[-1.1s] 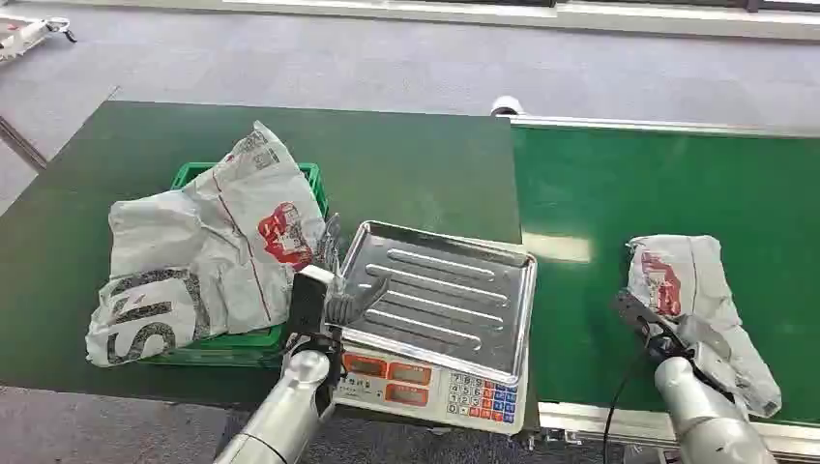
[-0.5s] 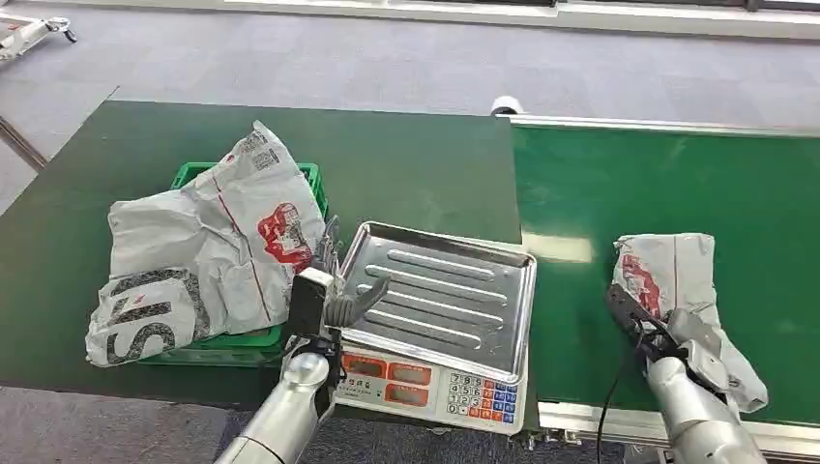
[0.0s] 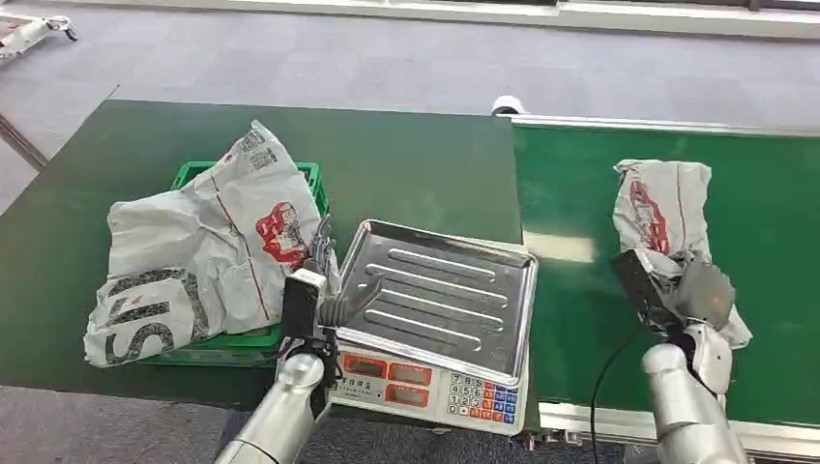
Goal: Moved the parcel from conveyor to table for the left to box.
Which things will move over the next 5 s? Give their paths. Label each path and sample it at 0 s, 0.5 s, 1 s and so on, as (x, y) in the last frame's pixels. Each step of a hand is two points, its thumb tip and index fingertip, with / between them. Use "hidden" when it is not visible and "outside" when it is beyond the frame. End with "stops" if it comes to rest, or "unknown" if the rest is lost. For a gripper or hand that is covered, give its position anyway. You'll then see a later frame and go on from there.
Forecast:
small white parcel with red print: (671, 250) (650, 179) (447, 226) (442, 249) (436, 273) (433, 287) stops
left robot hand: (381, 277)/(328, 217) (384, 269)/(331, 209) (382, 269)/(328, 209) (364, 257)/(298, 201) (345, 245)/(268, 192) (312, 228)/(221, 183) (258, 205)/(149, 173) (380, 247)/(312, 179) (423, 276)/(384, 210) (445, 303)/(434, 247) (460, 320)/(470, 283)
right robot hand: (653, 272)/(678, 254) (630, 260)/(657, 226) (493, 301)/(492, 259) (506, 302)/(510, 247) (518, 302)/(527, 235) (548, 290)/(579, 223) (603, 260)/(680, 211) (632, 269)/(704, 240) (634, 273)/(701, 247) (629, 276)/(692, 249) (625, 279)/(684, 250)

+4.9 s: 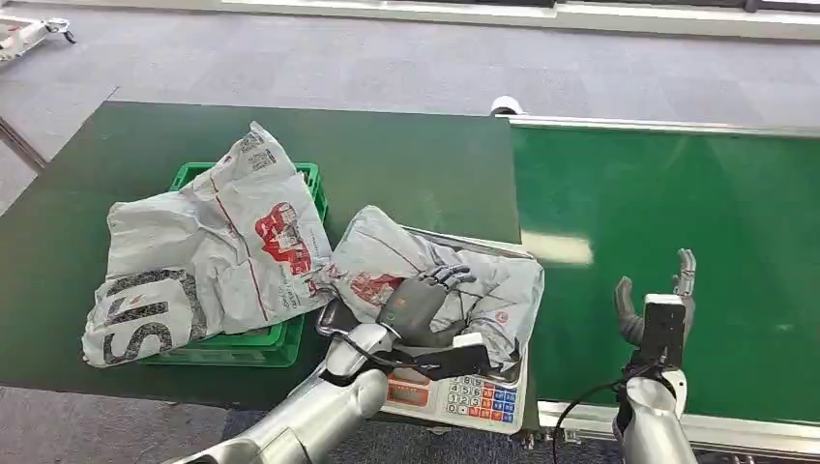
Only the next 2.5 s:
small white parcel with red print: (433, 287) (416, 280) (352, 244) (269, 223) (224, 258) (197, 279)
left robot hand: (463, 324)/(474, 277) (437, 290)/(444, 277) (354, 247)/(364, 232) (265, 231)/(277, 210) (247, 238)/(259, 225) (236, 242)/(249, 235)
right robot hand: (625, 278)/(684, 250) (626, 281)/(686, 254) (629, 288)/(690, 262) (632, 294)/(694, 269) (633, 299)/(695, 273) (634, 301)/(696, 276)

